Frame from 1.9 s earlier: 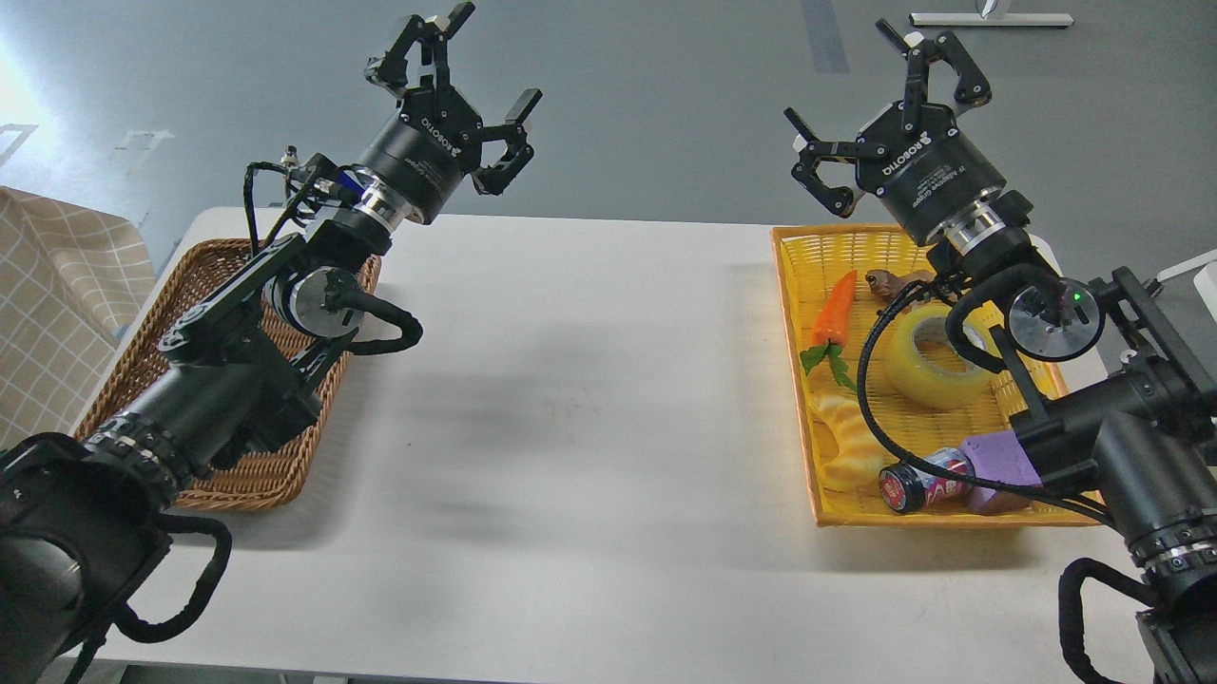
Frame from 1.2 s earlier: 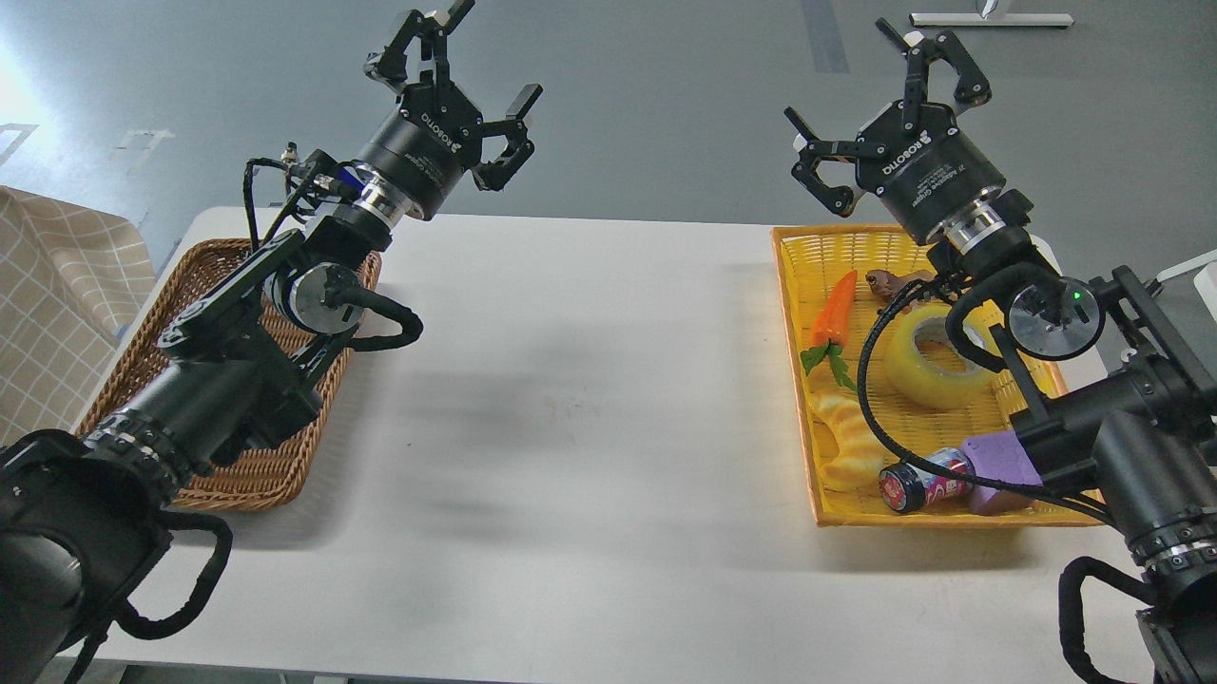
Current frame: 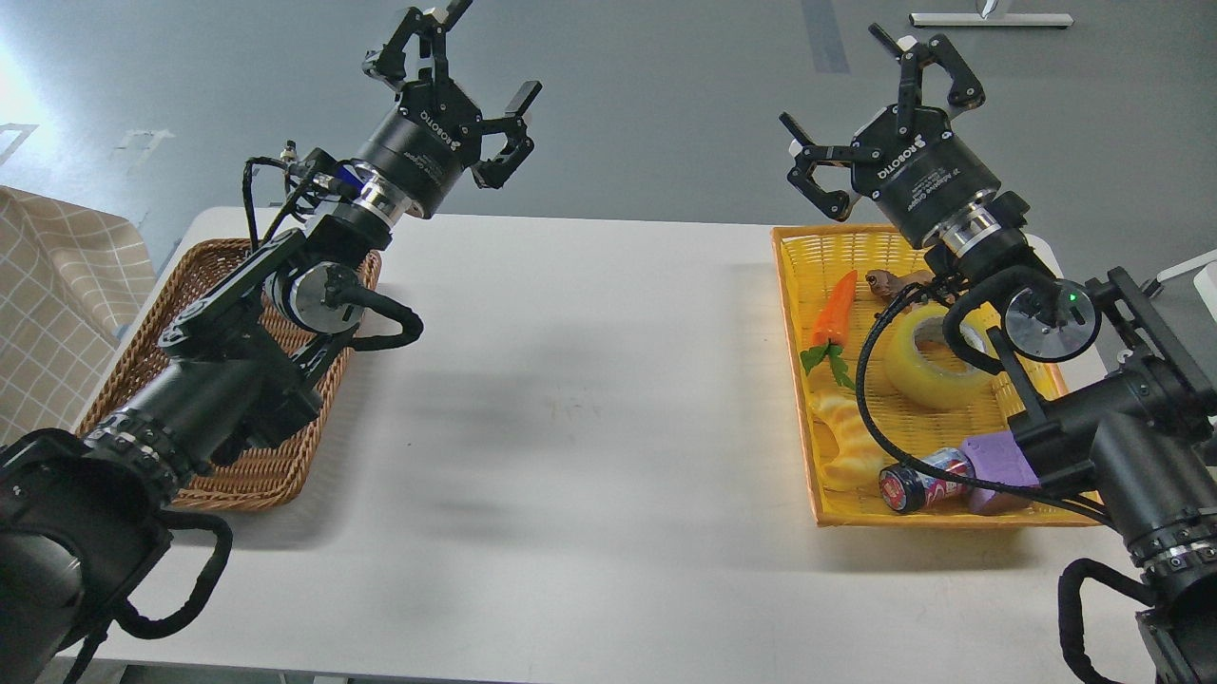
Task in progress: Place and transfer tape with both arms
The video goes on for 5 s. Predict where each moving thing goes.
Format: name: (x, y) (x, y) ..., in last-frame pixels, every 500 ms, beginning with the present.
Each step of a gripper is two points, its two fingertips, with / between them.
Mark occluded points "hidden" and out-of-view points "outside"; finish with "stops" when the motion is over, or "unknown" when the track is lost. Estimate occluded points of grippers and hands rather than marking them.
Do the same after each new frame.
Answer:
robot's left gripper: (463, 1)/(529, 80) outside/(528, 79) outside/(527, 77) outside/(522, 74) outside/(519, 73) outside/(506, 65) outside/(502, 63) stops
robot's right gripper: (874, 28)/(791, 108) (874, 30)/(790, 110) (874, 33)/(792, 112) (827, 66)/(770, 154) (792, 134)/(792, 216) (804, 211)/(852, 256) (913, 238)/(977, 270) (945, 291)/(1018, 304) (971, 313)/(1036, 326) (990, 325)/(1047, 338) (973, 331)/(1028, 344)

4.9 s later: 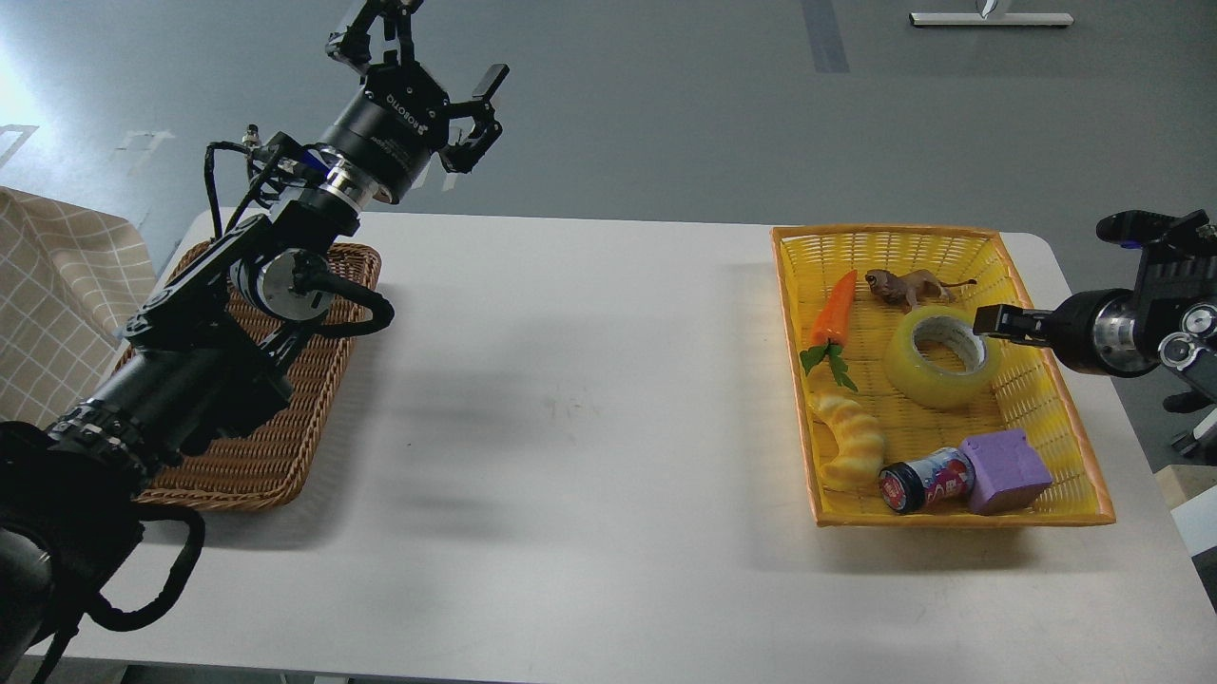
yellow tape roll: (943, 357) (943, 357) (943, 357) (938, 357) (921, 344) (904, 277) (755, 303) (644, 351) (634, 381) (640, 390) (646, 391)
robot's right gripper: (976, 328)/(1032, 341) (958, 345)/(1012, 358) (952, 349)/(998, 361) (953, 354)/(982, 362) (958, 351)/(958, 351) (938, 270)/(938, 270) (791, 255)/(791, 255) (670, 343)/(670, 343) (649, 371)/(649, 371) (676, 370)/(676, 370) (674, 373)/(679, 372)

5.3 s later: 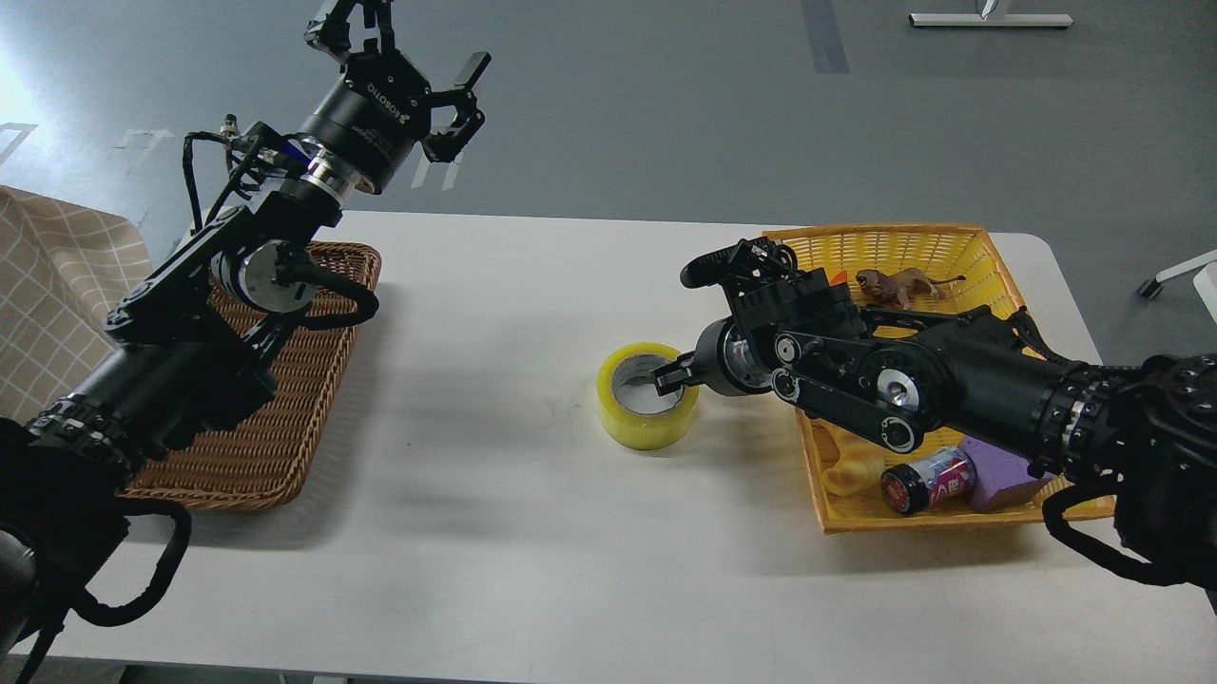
robot's left gripper: outside/(477, 50) outside/(480, 53) outside/(478, 53) outside/(480, 57) outside/(480, 56) outside/(483, 57) outside/(472, 54) outside/(477, 57) outside/(490, 53) outside/(484, 44) outside/(503, 30)
robot's right gripper: (654, 382)/(701, 367) (642, 386)/(707, 365) (622, 377)/(687, 354) (674, 282)/(745, 272) (766, 171)/(826, 197) (910, 5)/(888, 104) outside/(939, 45) outside/(901, 32) outside/(882, 37) outside/(883, 38) outside/(871, 42)

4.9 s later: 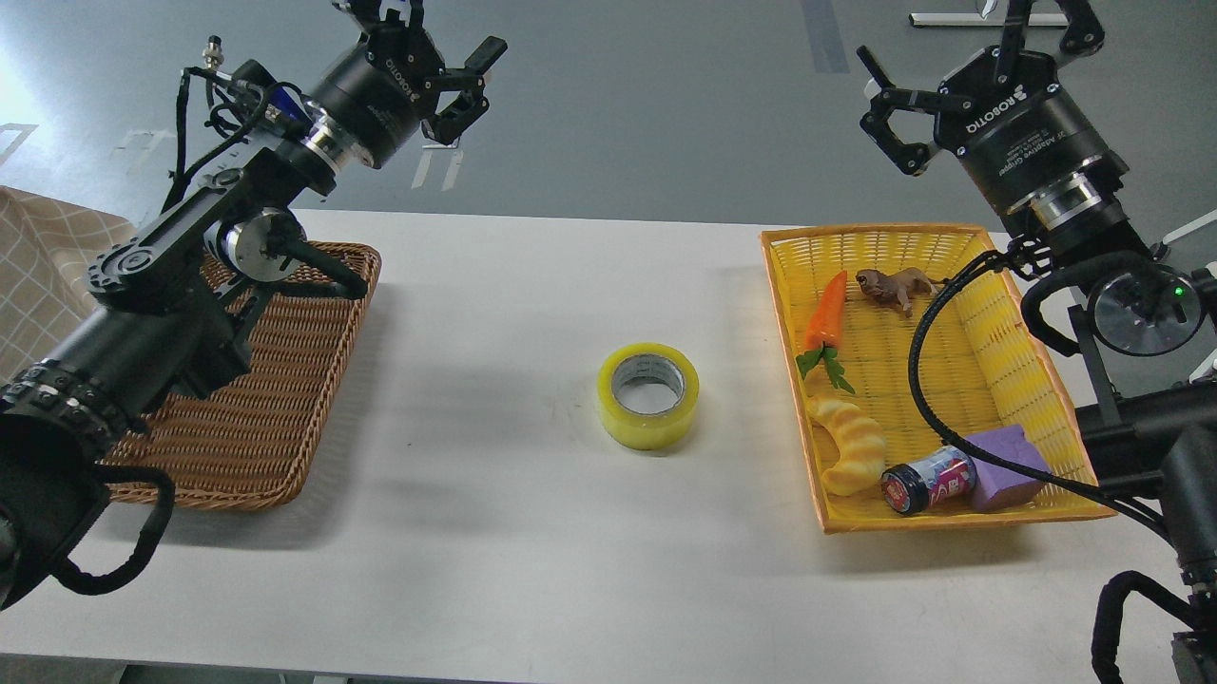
robot's left gripper: outside/(496, 34) outside/(539, 53) (617, 120)/(572, 149) (623, 214)/(566, 207) (617, 256)/(553, 233) (638, 260)/(571, 237) (671, 311)/(605, 283) (660, 349)/(595, 317) (640, 357)/(574, 329) (638, 367)/(576, 342) (641, 377)/(607, 363)

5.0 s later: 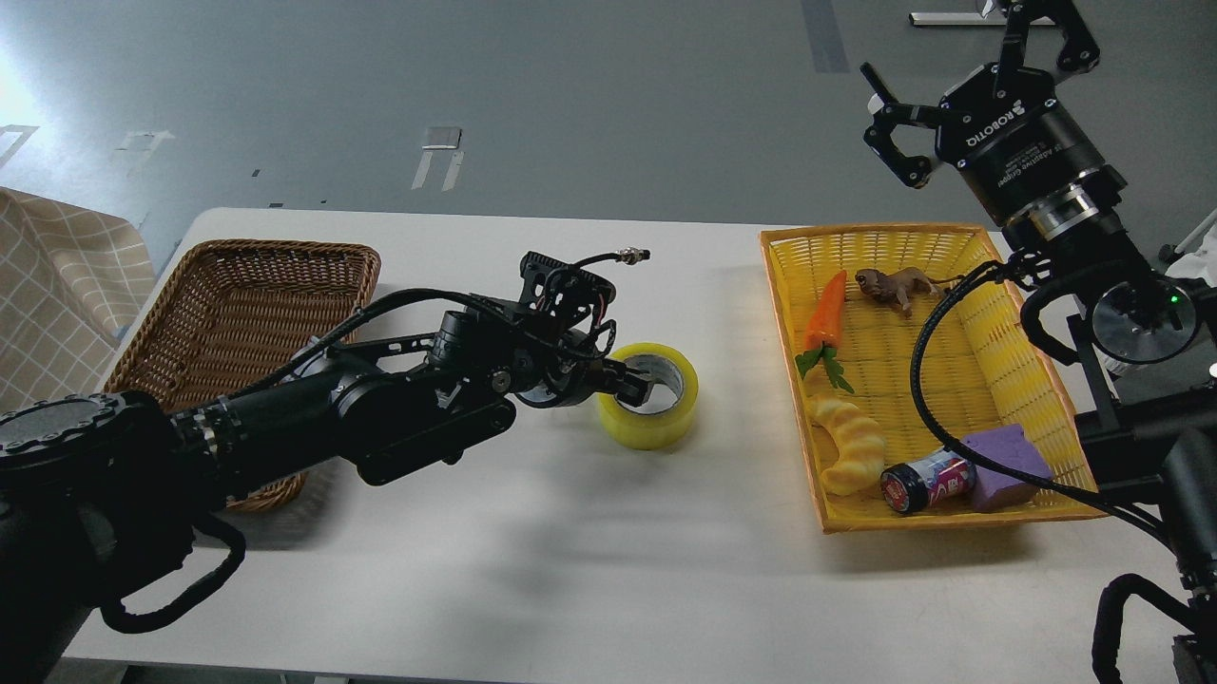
yellow tape roll: (648, 395) (661, 404) (639, 339) (520, 214) (384, 229) (263, 271) (237, 325) (221, 357) stops
robot's left gripper: (642, 377)/(605, 362) (631, 381)/(631, 381) (614, 318)/(614, 318) (490, 187)/(490, 187) (326, 155)/(326, 155) (220, 254)/(220, 254) (202, 313)/(202, 313) (180, 340)/(180, 340) (215, 345)/(152, 339) (234, 268)/(168, 277) outside/(251, 22)
robot's right gripper: outside/(875, 57) outside/(877, 54) outside/(879, 53) outside/(878, 53) outside/(859, 58) outside/(844, 63) outside/(839, 68) stops

